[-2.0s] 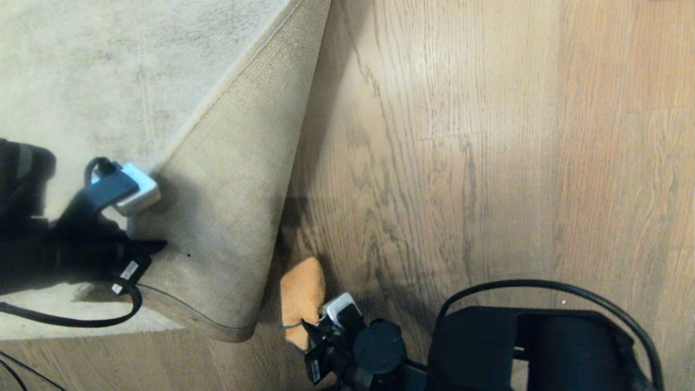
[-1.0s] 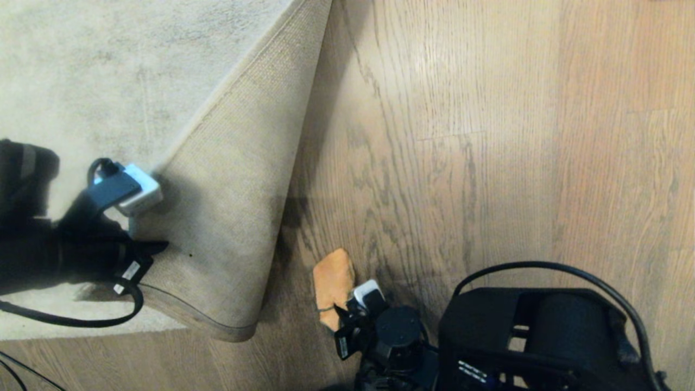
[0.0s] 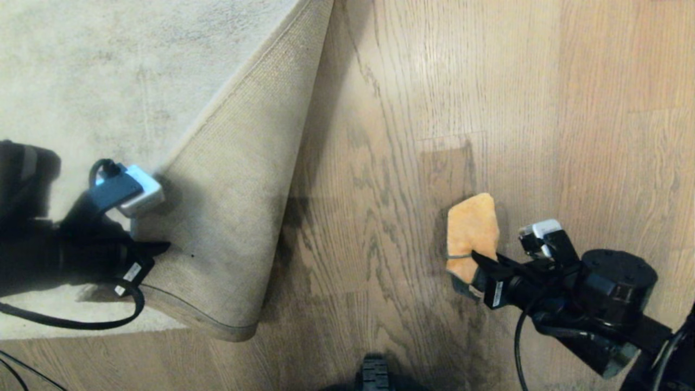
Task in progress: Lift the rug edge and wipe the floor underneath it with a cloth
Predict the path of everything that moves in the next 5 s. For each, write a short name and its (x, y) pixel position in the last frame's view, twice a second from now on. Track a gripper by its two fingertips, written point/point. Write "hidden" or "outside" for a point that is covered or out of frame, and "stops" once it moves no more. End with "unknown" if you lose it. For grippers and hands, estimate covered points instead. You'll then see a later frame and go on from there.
orange cleaning cloth: (472, 242) (402, 259) (332, 276) (305, 310) (346, 295) (392, 275) (445, 262) (498, 249) (552, 237) (604, 233) (656, 230)
robot's right gripper: (480, 252)/(484, 250) (439, 249)/(443, 247) (339, 287)/(343, 284) (308, 325)/(312, 321) (336, 305)/(339, 302) (397, 286)/(401, 284) (481, 280)/(485, 278) (505, 266)/(509, 265) (561, 248)/(566, 247) (646, 223)/(653, 223) outside

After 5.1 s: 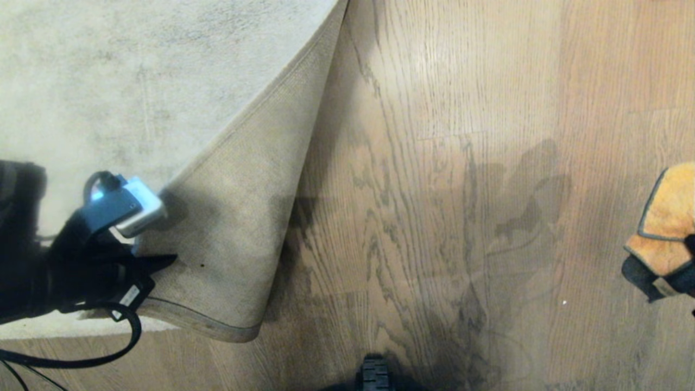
light grey rug: (157, 160) (157, 160) (157, 160) (157, 160) (157, 160) (156, 161) (154, 163) (152, 165) (151, 166) (157, 166) (176, 165)
orange cleaning cloth: (670, 229) (680, 315) (679, 361) stops
robot's left gripper: (182, 262)/(186, 266) (180, 261)/(184, 265) (180, 265)/(183, 269) (180, 265)/(183, 269) (180, 265)/(183, 269) (180, 272)/(184, 275) (180, 280)/(184, 284) (180, 287)/(184, 291) (179, 290)/(183, 293) (180, 292)/(183, 296) (172, 284)/(194, 306)

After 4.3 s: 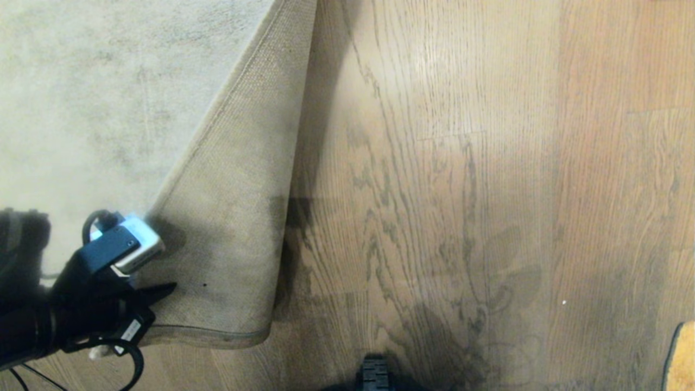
light grey rug: (150, 166) (170, 165) (190, 165) (203, 164) stops
robot's left gripper: (180, 292)/(183, 296) (175, 290)/(188, 304) (168, 276)/(203, 307) (189, 250)/(231, 286) (261, 239)/(302, 274) (330, 261)/(352, 281) (361, 301)/(362, 302) (372, 318)/(373, 319) (363, 328)/(363, 330) (364, 315)/(365, 316) (351, 295)/(352, 296)

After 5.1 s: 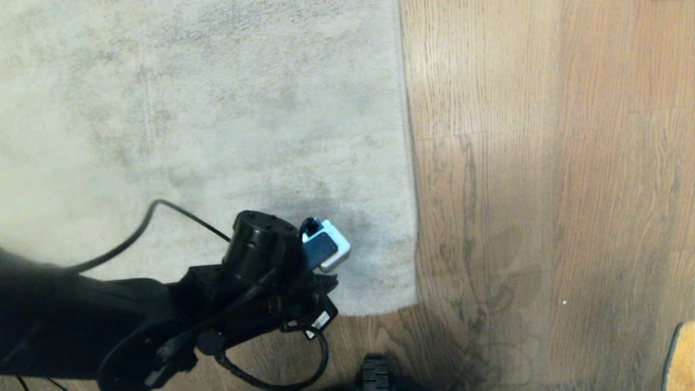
robot's left gripper: (346, 291)/(347, 293) (305, 283)/(306, 284) (223, 290)/(225, 291) (149, 329)/(151, 330) (119, 371)/(121, 372) outside outside outside outside stops

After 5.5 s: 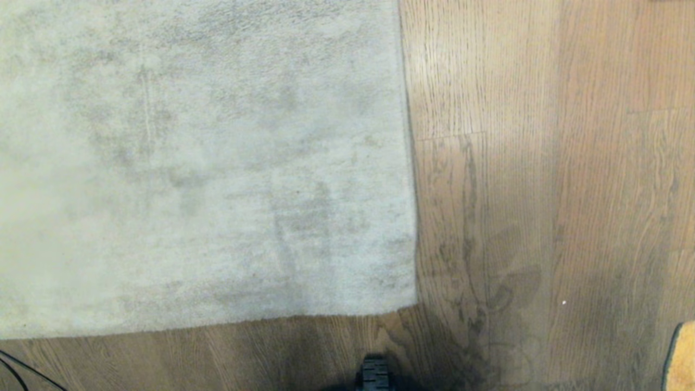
light grey rug: (203, 164) (203, 164) (203, 164) (203, 164) (203, 164) (189, 165) (164, 165) (143, 165) (130, 164) stops

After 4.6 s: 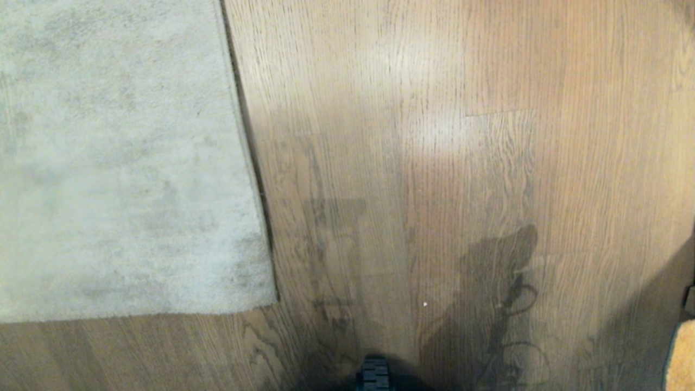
light grey rug: (125, 164) (129, 160) (144, 153) (160, 144) stops
orange cleaning cloth: (683, 358) (683, 358) (683, 358) (683, 358) (683, 358) (683, 358) (684, 338) (676, 283) (670, 215) (671, 174) (660, 153)

